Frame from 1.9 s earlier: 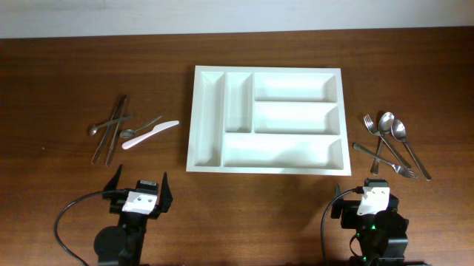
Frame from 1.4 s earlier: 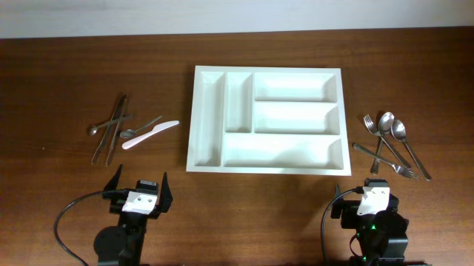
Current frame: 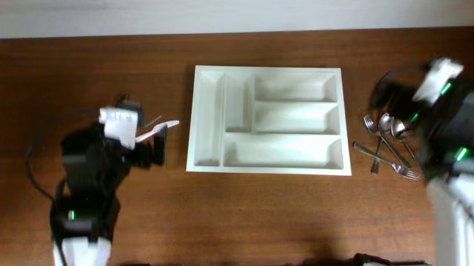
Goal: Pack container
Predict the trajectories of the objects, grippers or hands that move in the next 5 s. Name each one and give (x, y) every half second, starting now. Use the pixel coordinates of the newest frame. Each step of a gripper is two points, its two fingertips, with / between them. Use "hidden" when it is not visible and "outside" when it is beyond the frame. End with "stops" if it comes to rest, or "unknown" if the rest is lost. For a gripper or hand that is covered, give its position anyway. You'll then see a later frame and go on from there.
large metal spoon: (410, 146) (410, 146) (410, 146) (410, 146) (411, 146) (413, 146) (401, 86) hidden hidden hidden (291, 95)
metal fork: (385, 140) (385, 140) (385, 140) (383, 140) (378, 138) (372, 137) (371, 136) hidden hidden hidden (370, 136)
metal fork: (387, 162) (387, 162) (387, 162) (385, 163) (381, 168) (377, 173) (370, 174) (369, 174) hidden hidden (369, 174)
robot's left gripper: (124, 120)/(165, 129) (107, 86)/(148, 90) (87, 89)/(127, 88) stops
robot's right gripper: (378, 83)/(418, 92) (397, 90)/(433, 100) (404, 124)/(441, 123) (405, 147)/(432, 144) (401, 151)/(417, 149) (414, 154)/(415, 154) (420, 100)/(420, 100) (298, 64)/(298, 64) (290, 74)/(290, 74) (289, 86)/(290, 80) (308, 70)/(316, 65)

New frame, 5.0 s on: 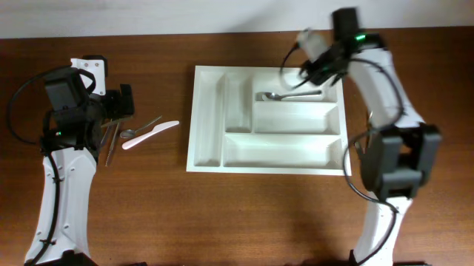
large metal spoon: hidden (381, 140) (381, 140) (381, 140) (381, 140) (381, 142) (373, 114) (332, 75) (292, 86) (289, 93) (288, 95)
robot's right gripper: (308, 70)/(316, 65) (422, 106)/(431, 113) (408, 125)/(420, 130) (384, 137)/(396, 142) (378, 141)/(388, 144) (381, 142)/(382, 142) (391, 118)/(391, 118) (303, 77)/(303, 77) (289, 87)/(289, 87) (290, 85)/(294, 74) (355, 67)/(372, 68)

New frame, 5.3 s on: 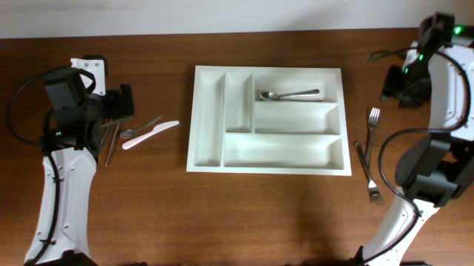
metal fork: (370, 136) (370, 136) (370, 137) (374, 127) (395, 77) (326, 92) (295, 112) (290, 120) stops
robot's right gripper: (380, 101)/(396, 107) (372, 130)/(386, 135) (369, 135)/(377, 138) (372, 138)/(373, 138) (408, 66)/(408, 66) (307, 94)/(307, 94) (291, 114)/(291, 113) (290, 115)/(293, 102) (335, 75)/(356, 66) (419, 66)/(451, 59) (388, 131)/(413, 134)

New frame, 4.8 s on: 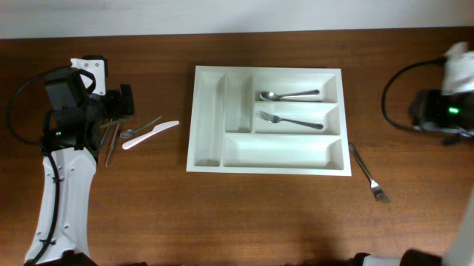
metal fork: (368, 175) (368, 175) (368, 175) (370, 174) (376, 170) (381, 166) (361, 117) (309, 117) (301, 128) stops
robot's left gripper: (87, 89)/(128, 89) (87, 89)/(128, 89) (87, 89)/(128, 89) (87, 89)/(128, 89) (87, 89)/(128, 89) (87, 89)/(128, 89) (87, 89)/(128, 89) (87, 89)/(128, 89) (87, 89)/(128, 89) (91, 89)/(131, 88) (96, 131)/(132, 119)
robot's right gripper: (410, 109)/(440, 111) (375, 147)/(400, 146) (364, 166)/(381, 163) (364, 174)/(380, 171) (372, 174)/(381, 172) (381, 167)/(381, 167) (361, 87)/(362, 86) (290, 120)/(290, 120) (291, 134)/(293, 104) (349, 33)/(389, 27) (402, 35)/(436, 52)

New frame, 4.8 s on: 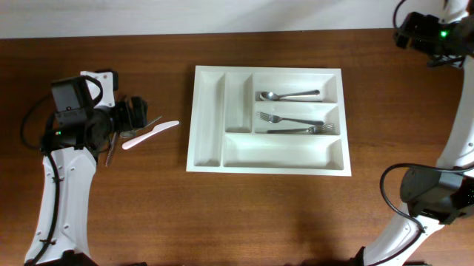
robot's left gripper: (109, 110)/(145, 107) (71, 137)/(106, 121) (80, 120)/(109, 103) (88, 125)/(88, 99) (106, 135)/(101, 111) (110, 132)/(105, 106) (101, 122)/(118, 108) (78, 111)/(104, 114) (92, 108)/(106, 125) (104, 123)/(110, 138) (105, 125)/(110, 138)
robot's right gripper: (396, 35)/(432, 48) (402, 33)/(436, 50) (400, 39)/(434, 56) (398, 44)/(432, 62) (396, 49)/(431, 67) stops

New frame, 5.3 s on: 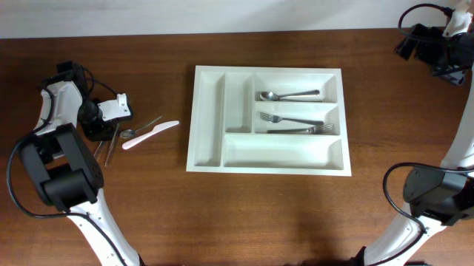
small metal teaspoon: hidden (110, 124) (110, 124) hidden hidden hidden hidden hidden (213, 105) (207, 111) (207, 113)
robot's left gripper: (104, 126)/(110, 140) (98, 119)/(104, 134) (92, 120)/(97, 134) (99, 124)/(103, 136) (102, 130)/(102, 130) (87, 104)/(88, 104) (197, 83)/(198, 83) (217, 107)/(218, 107) (216, 106)/(217, 106) (198, 108)/(222, 110) (139, 87)/(175, 85)
robot's right gripper: (396, 50)/(430, 68) (396, 50)/(430, 68) (389, 49)/(423, 66) stops

